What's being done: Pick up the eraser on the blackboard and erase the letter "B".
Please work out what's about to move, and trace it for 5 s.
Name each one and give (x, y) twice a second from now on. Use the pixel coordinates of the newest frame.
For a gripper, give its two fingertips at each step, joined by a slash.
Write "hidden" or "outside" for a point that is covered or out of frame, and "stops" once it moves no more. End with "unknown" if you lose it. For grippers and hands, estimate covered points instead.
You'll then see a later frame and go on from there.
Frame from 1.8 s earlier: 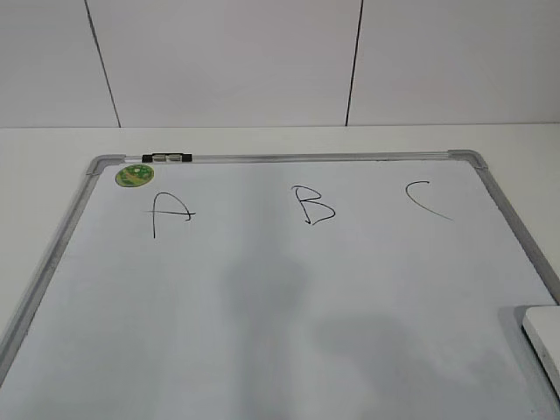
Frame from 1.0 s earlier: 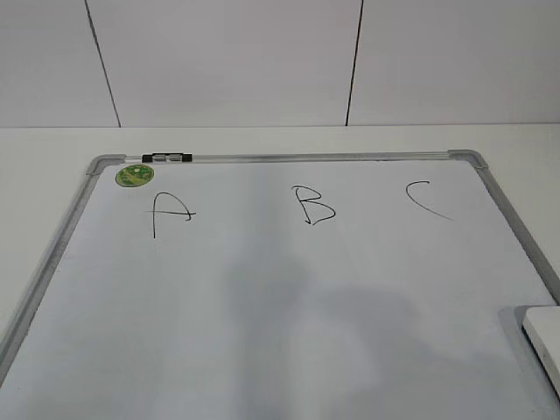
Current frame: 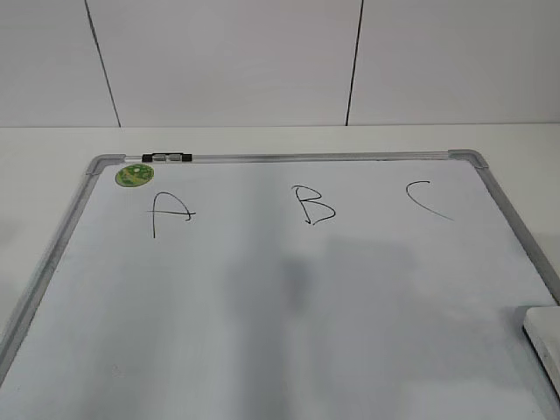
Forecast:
robot's left gripper: outside outside outside (1, 249)/(25, 248) (16, 261)/(38, 261) (22, 261)/(42, 261) (34, 261)/(36, 261) stops
robot's right gripper: outside outside outside outside outside outside outside outside (557, 372)/outside (549, 375)/outside (551, 392)/outside

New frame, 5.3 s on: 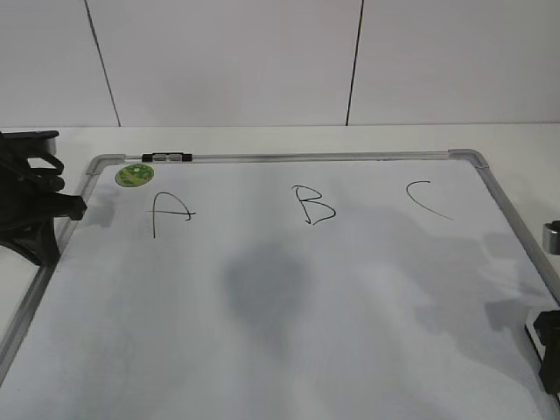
white eraser: (557, 353) (558, 346) (555, 259) (425, 193) (394, 189) (360, 190) (317, 204) (274, 219) (338, 192) (336, 190) (285, 209)
robot's right gripper: (553, 394)/outside outside (539, 274)/outside (401, 195)/(445, 190) (362, 175)/(399, 171) (351, 189)/(386, 185) (306, 202)/(341, 193) (247, 226)/(283, 214) (319, 194)/(355, 191) (321, 193)/(358, 189) (237, 229)/(274, 218)

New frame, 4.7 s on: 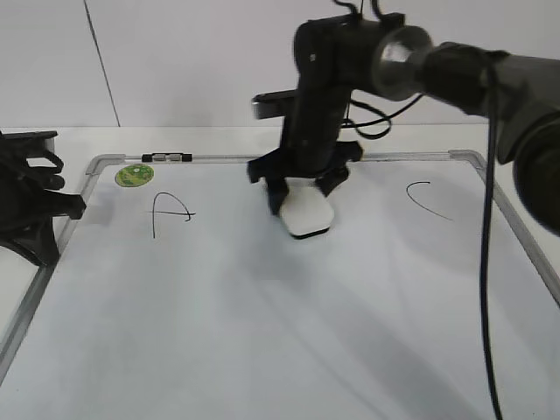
white eraser: (300, 204) (277, 212) (373, 199) (492, 209) (539, 244) (531, 250) (530, 250) (529, 250) (526, 256) (522, 262) (522, 262)
robot's right gripper: (273, 211)/(309, 203) (240, 222)/(277, 212) (303, 178)/(345, 171) (485, 218)/(538, 219) (521, 250)/outside (507, 252)/(552, 253) (508, 249)/(553, 250) (504, 258)/(547, 259) (499, 264)/(548, 266) (507, 257)/outside (504, 205)/(556, 212)

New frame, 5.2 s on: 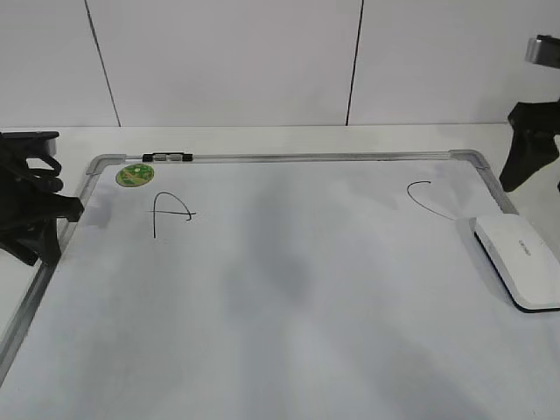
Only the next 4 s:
robot's left gripper: (25, 264)/(43, 263) outside/(14, 216) outside outside stops
robot's right gripper: (510, 190)/outside outside outside outside stops

